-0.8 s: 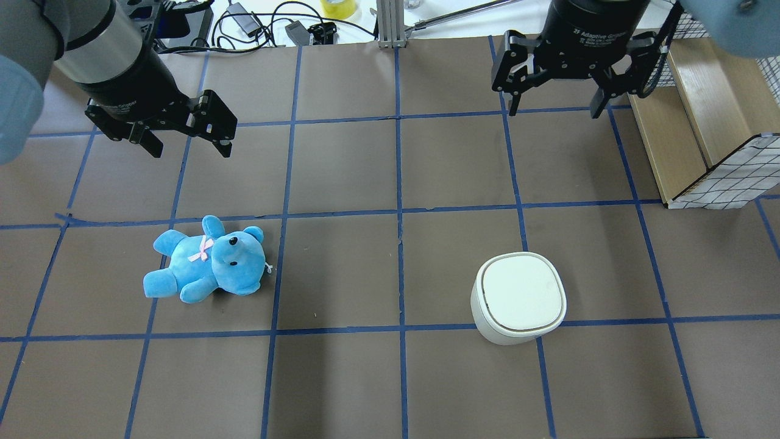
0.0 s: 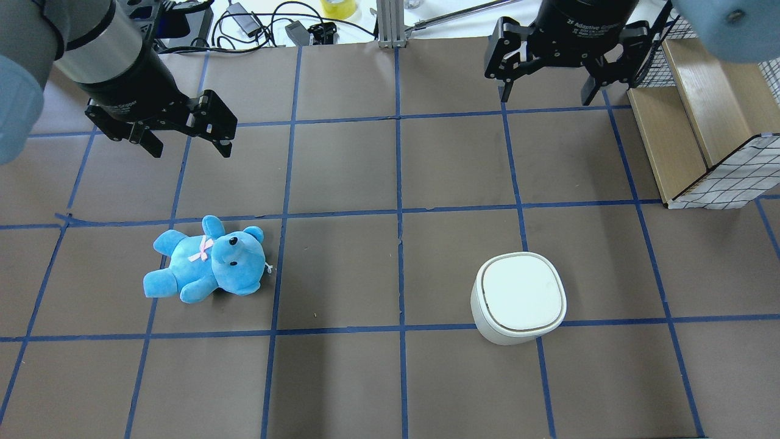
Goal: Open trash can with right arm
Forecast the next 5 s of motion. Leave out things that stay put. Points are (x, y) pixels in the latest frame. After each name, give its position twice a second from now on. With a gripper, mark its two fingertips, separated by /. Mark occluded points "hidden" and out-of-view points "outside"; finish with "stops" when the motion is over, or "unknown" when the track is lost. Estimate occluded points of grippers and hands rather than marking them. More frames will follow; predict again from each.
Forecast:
right gripper: (503, 100)/(585, 104) (513, 119)/(571, 122) (523, 144)/(556, 146) (531, 231)/(537, 231) (528, 281)/(533, 281) (529, 294)/(533, 294) (524, 288)/(534, 288) (504, 227)/(550, 228) (492, 165)/(565, 168) (494, 124)/(572, 127) (498, 117)/(577, 120)

